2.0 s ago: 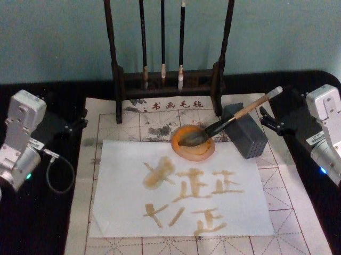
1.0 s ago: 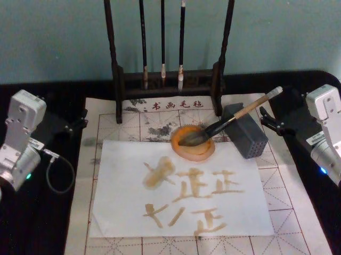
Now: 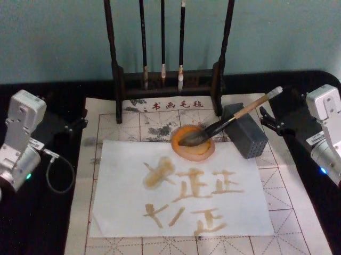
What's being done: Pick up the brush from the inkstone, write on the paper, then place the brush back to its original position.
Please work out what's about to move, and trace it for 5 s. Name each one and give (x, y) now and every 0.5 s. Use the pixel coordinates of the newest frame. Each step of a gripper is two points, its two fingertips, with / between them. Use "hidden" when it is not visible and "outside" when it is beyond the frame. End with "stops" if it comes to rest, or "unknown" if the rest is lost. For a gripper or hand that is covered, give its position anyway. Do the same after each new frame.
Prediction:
robot's right gripper: (262, 108)/(293, 91) (262, 108)/(293, 91) (262, 109)/(293, 92) (263, 115)/(292, 104) (263, 110)/(288, 113) (260, 97)/(279, 111) (254, 92)/(272, 108) (255, 92)/(271, 110) (252, 91)/(267, 110) stops

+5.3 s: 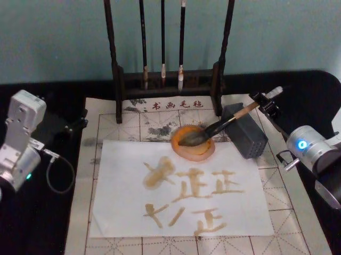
large calligraphy brush with wooden handle: (229, 118) (229, 118) (229, 117) (229, 113) (230, 98) (225, 91) (218, 91) (215, 92) stops
robot's right gripper: (254, 94)/(264, 106) (258, 98)/(261, 103) (258, 99)/(261, 102) (257, 94)/(260, 97) (255, 71)/(259, 73) (239, 63)/(244, 62) (224, 64)/(230, 61) (219, 66)/(225, 63) stops

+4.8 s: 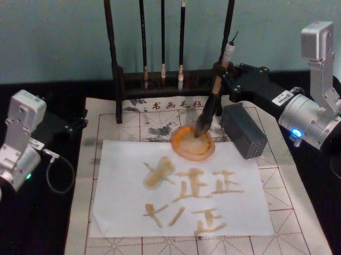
large calligraphy brush with wooden handle: (215, 92) (214, 92) (216, 101) (215, 116) (210, 132) (204, 147) (195, 156) (186, 165) (183, 167) (181, 169) (184, 175)
robot's right gripper: (220, 67)/(225, 63) (220, 67)/(225, 63) (221, 71)/(226, 67) (232, 98)/(237, 92) (235, 114)/(240, 107) (207, 125)/(211, 118) (193, 138)/(197, 130) (189, 144)/(192, 137) (184, 148)/(188, 140) (182, 149)/(186, 142) (185, 155)/(188, 147)

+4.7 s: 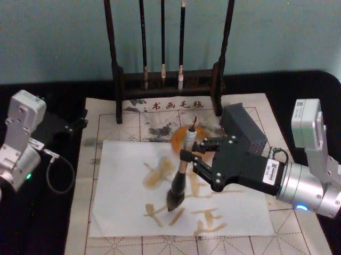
large calligraphy brush with wooden handle: (182, 172) (185, 177) (192, 183) (198, 186) (205, 186) (208, 147) (215, 105) (218, 99) (223, 99) (228, 101) (229, 105)
robot's right gripper: (183, 151)/(186, 144) (187, 158)/(190, 150) (194, 164)/(197, 156) (202, 170)/(206, 161) (207, 169)/(211, 160) (215, 127)/(220, 119) (228, 78)/(233, 74) (235, 68)/(240, 68) (244, 70)/(248, 72) (252, 75)/(256, 78) (253, 79)/(257, 83)

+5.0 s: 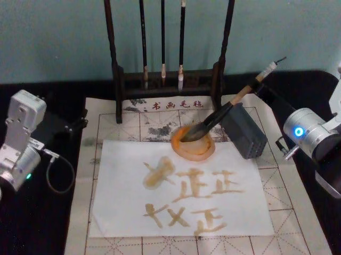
large calligraphy brush with wooden handle: (229, 105) (227, 106) (226, 108) (226, 110) (228, 112) (228, 114) (228, 115) stops
robot's right gripper: (253, 79)/(257, 83) (251, 82)/(255, 85) (249, 83)/(253, 86) (250, 86)/(254, 89) (253, 89)/(256, 92) (254, 92)/(258, 96) (255, 95)/(259, 98) (255, 94)/(259, 98) (252, 92)/(261, 101) (248, 88)/(265, 104) (247, 88)/(266, 105)

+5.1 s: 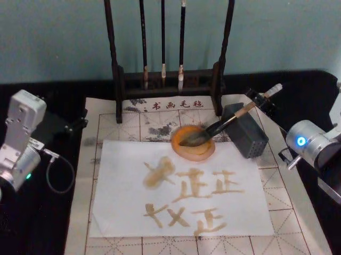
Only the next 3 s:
robot's right gripper: (247, 89)/(266, 106) (255, 108)/(279, 118) (243, 119)/(274, 112) (238, 131)/(269, 118) stops

